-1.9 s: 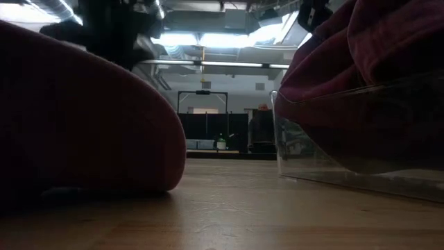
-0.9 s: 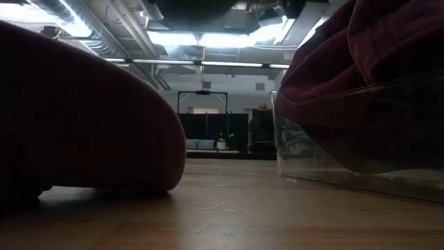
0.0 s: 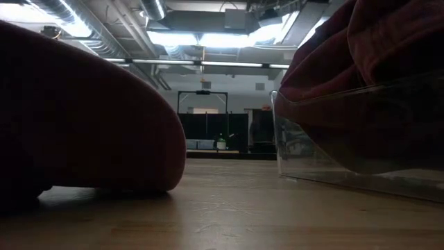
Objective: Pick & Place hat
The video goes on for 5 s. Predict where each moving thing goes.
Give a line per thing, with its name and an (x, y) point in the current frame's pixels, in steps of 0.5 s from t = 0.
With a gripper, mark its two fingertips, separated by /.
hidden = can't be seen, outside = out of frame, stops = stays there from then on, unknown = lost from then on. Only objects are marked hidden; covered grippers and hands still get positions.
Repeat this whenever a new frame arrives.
dark green baseball cap: hidden hidden hidden hidden hidden (241, 36) (236, 51) (221, 62) (213, 61) (209, 54) (209, 51)
left gripper: outside outside outside outside outside outside (234, 10)/(243, 10) (230, 9)/(243, 6) (220, 14)/(237, 11) (209, 23)/(228, 20) (198, 21)/(215, 19)
right gripper: outside outside outside outside outside outside (244, 17)/(246, 9) (243, 26)/(243, 17) (238, 24)/(236, 16) (231, 18)/(229, 10) (225, 17)/(223, 9)

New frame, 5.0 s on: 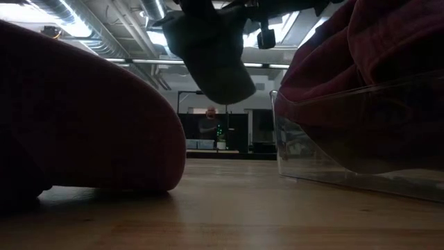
dark green baseball cap: (209, 51) (207, 44) (198, 38) (188, 32) (179, 26) (181, 28) (190, 31) (189, 37) (194, 34) (207, 46) (217, 56)
left gripper: (198, 21)/(215, 19) (200, 7)/(208, 6) outside outside outside outside outside outside outside (198, 6)/(205, 3) (201, 11)/(208, 6)

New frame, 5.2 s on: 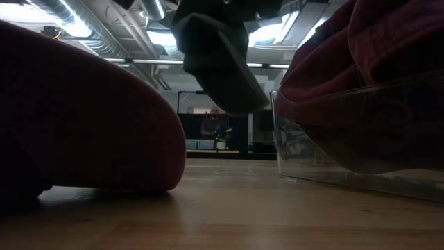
dark green baseball cap: (220, 56) (216, 54) (213, 53) (212, 52) (203, 48) (189, 42) (175, 36) (191, 37) (192, 36) (200, 42) (253, 36)

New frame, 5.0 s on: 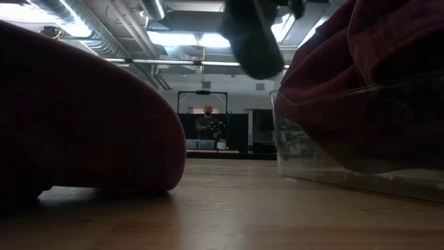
dark green baseball cap: (253, 36) (312, 28) hidden hidden hidden hidden hidden hidden hidden hidden hidden
right gripper: outside outside outside outside outside outside (354, 73)/(364, 73) (354, 79)/(364, 79) (351, 72)/(367, 72) (354, 66)/(375, 66) (347, 73)/(378, 73)

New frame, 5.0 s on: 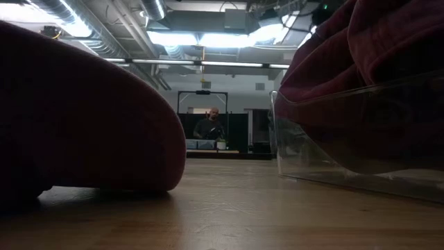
maroon baseball cap: (80, 125) (80, 125) (80, 125) (80, 125) (80, 125) (80, 125) (81, 120) (85, 101) hidden hidden hidden
right gripper: (347, 73)/(378, 73) (343, 76)/(375, 76) (338, 53)/(369, 53) outside outside outside outside outside outside outside outside

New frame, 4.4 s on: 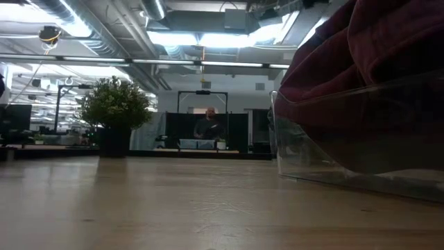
maroon baseball cap: hidden hidden hidden (198, 20) (202, 26) (206, 32) (225, 59) (244, 86) (245, 88) (243, 88) (241, 86)
left gripper: outside outside outside outside outside outside outside outside (195, 29)/(248, 16) (218, 44)/(243, 36) (227, 52)/(236, 47)
right gripper: outside outside outside outside outside (234, 17)/(234, 8) (238, 32)/(237, 24) (242, 47)/(241, 40) stops

